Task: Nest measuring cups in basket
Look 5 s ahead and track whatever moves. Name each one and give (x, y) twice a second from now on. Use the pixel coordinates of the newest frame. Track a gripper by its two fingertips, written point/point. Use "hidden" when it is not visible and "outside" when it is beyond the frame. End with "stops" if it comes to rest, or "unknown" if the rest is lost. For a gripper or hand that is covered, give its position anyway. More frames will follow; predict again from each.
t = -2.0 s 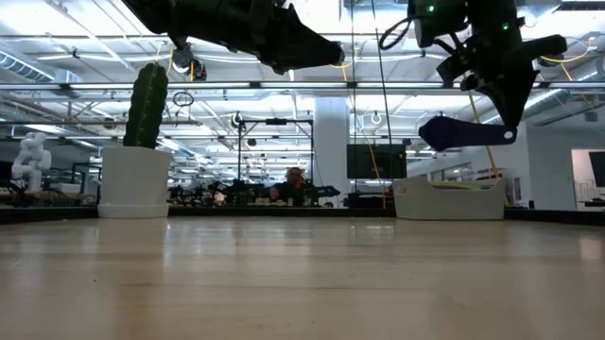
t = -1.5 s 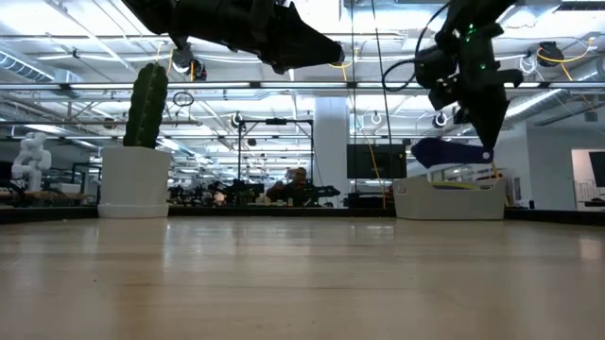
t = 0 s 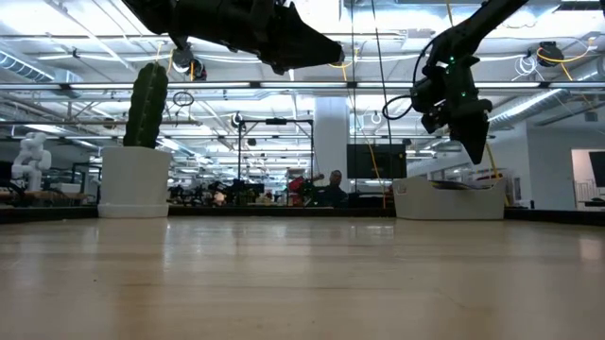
robot's left gripper: (339, 57)/(340, 51) (339, 58)/(340, 52) (339, 58)/(340, 52) (338, 61)/(339, 56) (337, 63)/(338, 58) (304, 45)/(305, 41) (257, 69)/(257, 69) (212, 109)/(212, 109) (191, 126)/(191, 126) (176, 136)/(176, 136) (168, 131)/(168, 130)
robot's right gripper: (484, 161)/(483, 162) (473, 153)/(474, 153) (467, 190)/(468, 189) (479, 191)/(479, 191) (480, 185)/(480, 185) (431, 129)/(431, 129) (431, 118)/(431, 118) (459, 119)/(459, 119) (475, 113)/(475, 113) (473, 101)/(473, 101) (473, 101)/(473, 101)

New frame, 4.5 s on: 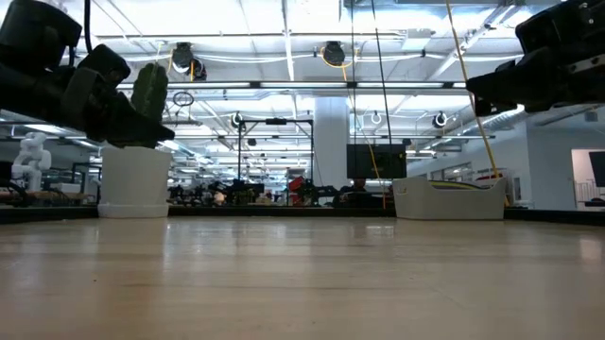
robot's left gripper: (176, 136)/(176, 136) (168, 131)/(168, 130) (149, 102)/(149, 102) (144, 81)/(143, 81) (150, 89)/(149, 88) (150, 87)/(150, 87) (151, 84)/(149, 82) stops
robot's right gripper: (473, 101)/(473, 101) (473, 101)/(473, 101) (473, 101)/(473, 101) (473, 102)/(473, 102) (473, 102)/(473, 102) (473, 102)/(473, 102) (473, 90)/(473, 90) (485, 71)/(485, 71) (489, 84)/(489, 84) stops

